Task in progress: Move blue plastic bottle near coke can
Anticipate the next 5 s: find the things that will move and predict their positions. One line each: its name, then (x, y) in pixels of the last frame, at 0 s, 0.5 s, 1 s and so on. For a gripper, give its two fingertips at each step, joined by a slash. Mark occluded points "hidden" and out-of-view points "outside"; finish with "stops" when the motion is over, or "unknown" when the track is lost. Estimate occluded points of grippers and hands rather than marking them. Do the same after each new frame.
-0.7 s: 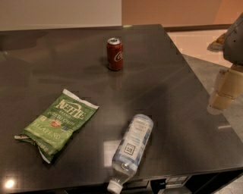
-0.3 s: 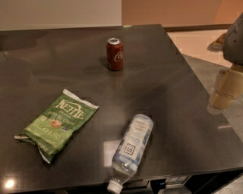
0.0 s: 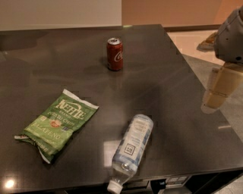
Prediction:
clear plastic bottle with blue label: (132, 151) (132, 151) (132, 151) (132, 151) (132, 151) (132, 151) (132, 151) (131, 147) (131, 127) (130, 101) (130, 84)
robot gripper: (197, 48)/(206, 112) (170, 54)/(190, 118) (142, 68)/(176, 132) (119, 88)/(168, 148) (105, 110)/(169, 161) (102, 126)/(167, 167) (105, 136)/(160, 167) (117, 141)/(145, 157) (119, 120)/(142, 137) (120, 95)/(138, 111) (123, 79)/(135, 94)

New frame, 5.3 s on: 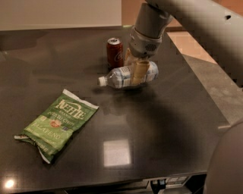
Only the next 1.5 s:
clear plastic bottle with blue label: (130, 76) (131, 72) (132, 70) (131, 69)
robot gripper: (126, 71)/(134, 85) (128, 67)/(135, 81) (128, 66)/(134, 79) (128, 65)/(134, 78)

